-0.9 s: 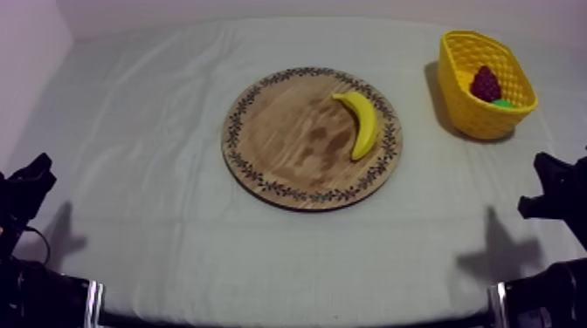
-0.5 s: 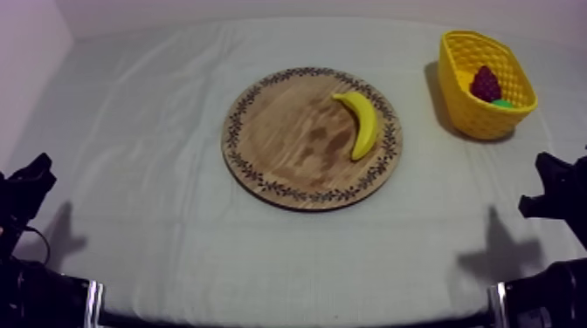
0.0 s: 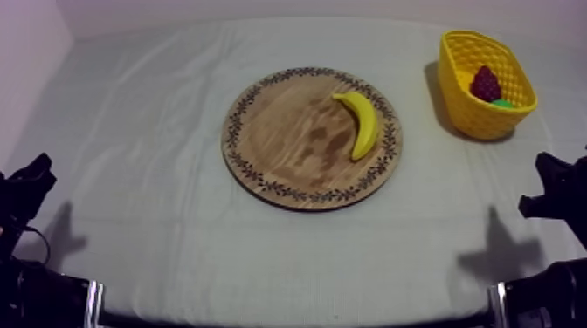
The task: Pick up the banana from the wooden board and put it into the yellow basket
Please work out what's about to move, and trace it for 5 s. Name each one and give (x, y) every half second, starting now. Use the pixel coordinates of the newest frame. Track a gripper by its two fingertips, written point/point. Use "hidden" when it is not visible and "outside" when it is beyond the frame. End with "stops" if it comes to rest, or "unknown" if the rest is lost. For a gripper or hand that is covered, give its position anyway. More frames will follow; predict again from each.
yellow banana: (364, 119) (364, 119) (364, 119) (364, 119) (364, 119) (364, 119) (364, 119) (364, 119) (366, 120) (403, 85) (461, 62)
robot's right gripper: (547, 169)/(547, 169) (547, 166)/(548, 166) (571, 80)/(571, 80) (477, 26)/(477, 26) (418, 63)/(427, 61) (389, 84)/(442, 69) (371, 105)/(423, 85) (348, 132)/(397, 112) (362, 129)/(382, 121) (389, 99)/(411, 90) (477, 55)/(499, 51)

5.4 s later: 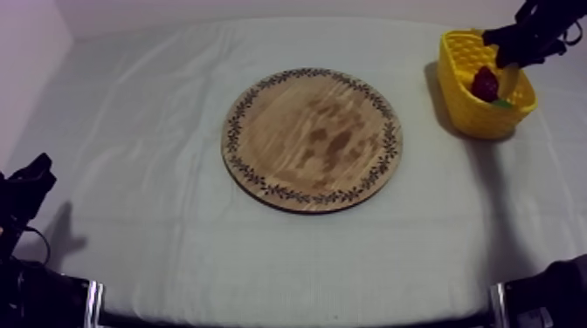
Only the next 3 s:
yellow banana: (507, 62) (487, 77) (471, 89) stops
robot's right gripper: (503, 69)/(523, 67) (493, 74)/(519, 73) (504, 80)/(512, 80) (524, 143)/(525, 143) (540, 186)/(540, 186) (540, 177)/(540, 176) (536, 172)/(536, 172)

